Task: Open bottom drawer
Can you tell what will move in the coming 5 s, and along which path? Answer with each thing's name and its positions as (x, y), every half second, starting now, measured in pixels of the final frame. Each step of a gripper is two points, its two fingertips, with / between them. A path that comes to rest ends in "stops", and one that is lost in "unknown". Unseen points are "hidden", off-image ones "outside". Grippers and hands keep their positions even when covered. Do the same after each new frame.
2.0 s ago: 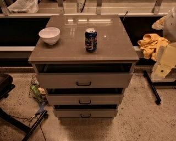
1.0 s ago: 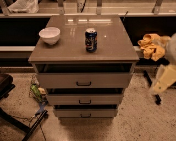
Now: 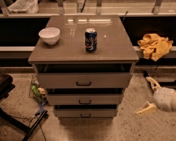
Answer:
robot gripper with yellow fingers: (146, 78)/(134, 113) (145, 79)/(133, 114) (143, 79)/(131, 114) (133, 89)/(120, 121) (123, 99)/(110, 128) (114, 108)/(102, 134) (109, 112)/(97, 136) (108, 111)/(97, 135) (106, 108)/(95, 132) (104, 106)/(94, 129) (102, 104)/(93, 125)

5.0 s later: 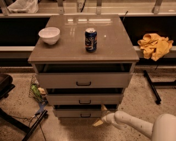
robot gripper with yellow fingers: (102, 104)/(93, 125) (103, 104)/(94, 125) (105, 104)/(96, 124) (102, 105)/(95, 123) (100, 106)/(95, 122) (99, 107)/(95, 116) (98, 108)/(95, 115) stops

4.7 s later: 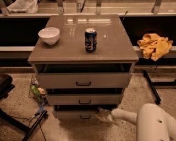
gray drawer with black handle: (85, 112) (85, 112) (85, 112) (85, 112) (85, 112) (85, 113) (85, 113) (85, 113) (85, 114) (85, 115) (85, 116)
robot gripper with yellow fingers: (98, 108)/(95, 115) (98, 108)/(95, 115) (98, 108)/(95, 115) (98, 108)/(95, 115) (98, 108)/(95, 118) (98, 108)/(94, 120) (98, 108)/(95, 117) (98, 109)/(95, 116) (98, 112)/(96, 118) (98, 115)/(97, 121) (98, 117)/(97, 123)

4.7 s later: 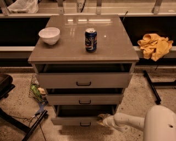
gray drawer with black handle: (85, 116) (85, 116) (85, 117) (85, 118) (85, 119) stops
robot gripper with yellow fingers: (98, 116)/(97, 122) (98, 117)/(97, 123) (99, 118)/(97, 124) (99, 119)/(97, 125) (100, 122)/(98, 128) (100, 123)/(99, 129) (101, 124)/(99, 130) (101, 126)/(100, 132) (101, 127)/(100, 132) (102, 126)/(101, 131) (103, 126)/(102, 128)

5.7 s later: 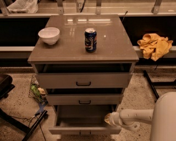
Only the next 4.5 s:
gray drawer with black handle: (85, 120) (85, 120) (85, 120) (85, 120) (85, 120) (85, 123) (85, 125) (85, 127) stops
robot gripper with yellow fingers: (105, 118)/(105, 120) (102, 117)/(102, 119) (99, 116)/(99, 118) (97, 116)/(97, 118) (98, 118)/(98, 120) (100, 123)/(99, 126) (102, 128)/(101, 131) (104, 133)/(103, 136) (105, 131)/(103, 136) (105, 129)/(103, 137)

